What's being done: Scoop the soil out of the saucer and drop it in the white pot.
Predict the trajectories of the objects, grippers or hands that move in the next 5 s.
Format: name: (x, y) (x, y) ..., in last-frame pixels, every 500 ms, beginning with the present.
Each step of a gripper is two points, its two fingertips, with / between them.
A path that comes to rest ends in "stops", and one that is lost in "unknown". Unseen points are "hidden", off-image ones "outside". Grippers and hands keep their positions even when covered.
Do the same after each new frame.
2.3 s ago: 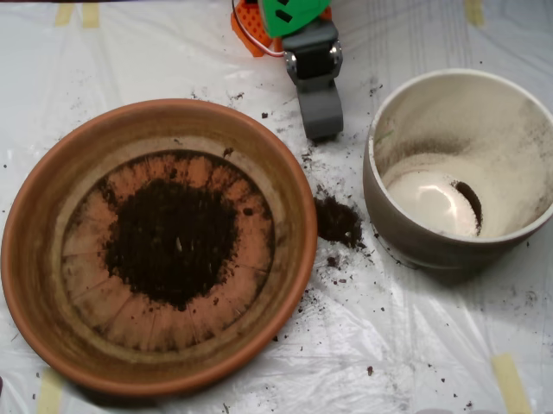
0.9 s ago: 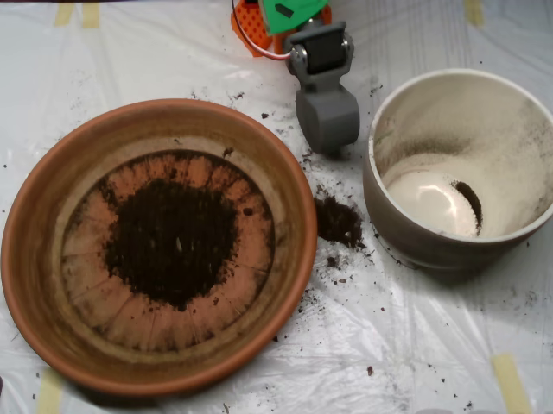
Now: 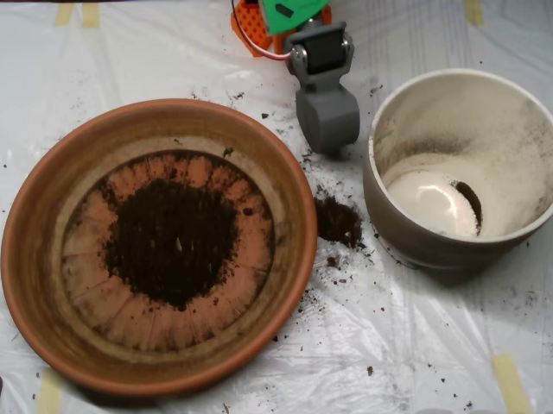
gripper: (335, 147)/(335, 147) (335, 147)/(335, 147) (335, 147)/(335, 147) (335, 147)/(335, 147) (333, 148)/(333, 148) (324, 153)/(330, 155) (312, 136)/(317, 131) (241, 160)/(226, 169) (175, 187)/(134, 207) (161, 212)/(108, 255) (153, 224)/(136, 240)

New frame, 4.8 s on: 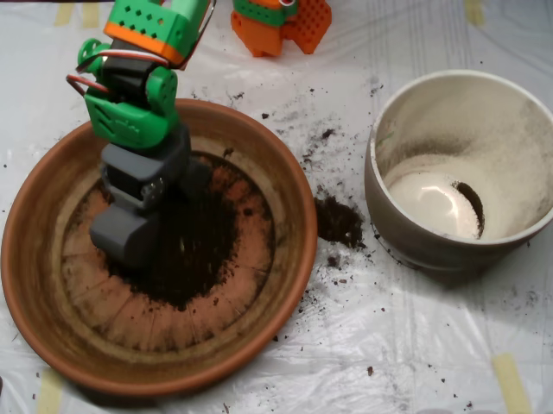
gripper: (159, 222)/(124, 256) (150, 226)/(148, 228) (145, 215)/(143, 217) (192, 193)/(191, 194) (273, 166)/(273, 167) (423, 140)/(425, 141) (461, 129)/(523, 133) (464, 128)/(531, 134) (386, 141)/(419, 155) (181, 183)/(138, 206) (167, 202)/(121, 246)

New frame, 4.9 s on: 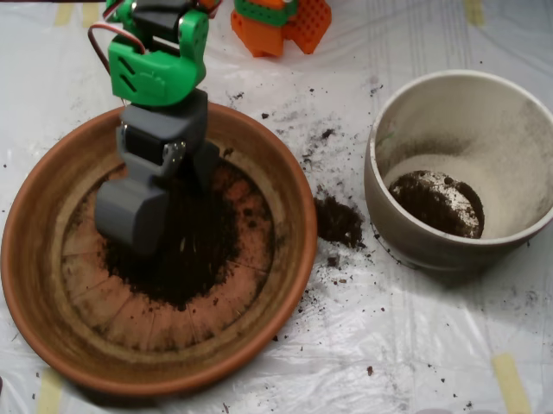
gripper: (169, 204)/(123, 244) (139, 196)/(89, 231) (133, 202)/(125, 207) (157, 199)/(157, 200) (204, 165)/(204, 165) (370, 123)/(370, 123) (479, 141)/(483, 141) (469, 134)/outside (357, 143)/(378, 172) (198, 171)/(151, 215) (185, 191)/(135, 253)

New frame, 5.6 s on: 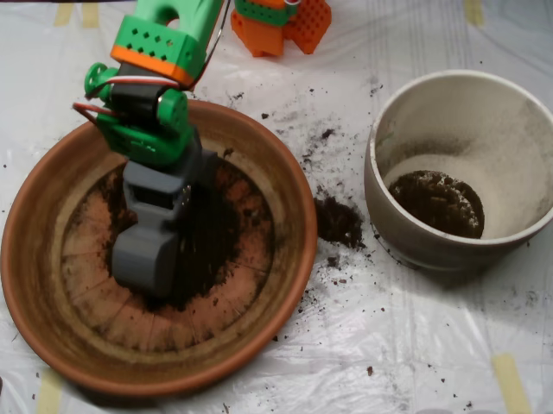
gripper: (180, 212)/(141, 292) (174, 226)/(149, 282) (166, 223)/(163, 228) (157, 214)/(156, 215) (188, 193)/(188, 194) (260, 181)/(260, 181) (395, 153)/(396, 153) (473, 151)/(516, 162) (470, 147)/(545, 171) (358, 145)/(379, 168) (213, 184)/(181, 230)

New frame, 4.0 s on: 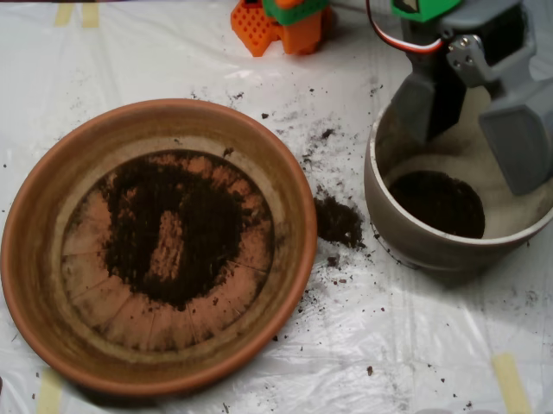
gripper: (470, 147)/(545, 171) (358, 145)/(379, 168) (213, 184)/(181, 230) (200, 191)/(167, 257) (197, 213)/(174, 289) (191, 234)/(185, 255) (191, 235)/(190, 236) (176, 202)/(175, 203) (291, 144)/(292, 144) (458, 134)/(461, 134) (463, 140)/(541, 164)

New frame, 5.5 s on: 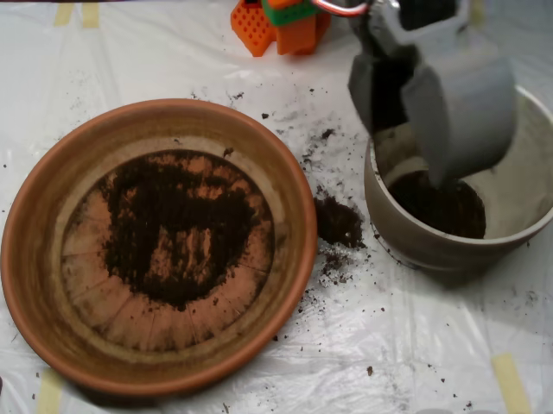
gripper: (417, 137)/(474, 162) (231, 156)/(205, 189) (163, 171)/(118, 210) (154, 200)/(106, 258) (144, 219)/(108, 274) (140, 222)/(128, 239) (138, 226)/(135, 231) (144, 228)/(144, 228) (229, 190)/(229, 190) (377, 146)/(377, 146) (462, 132)/(516, 143)

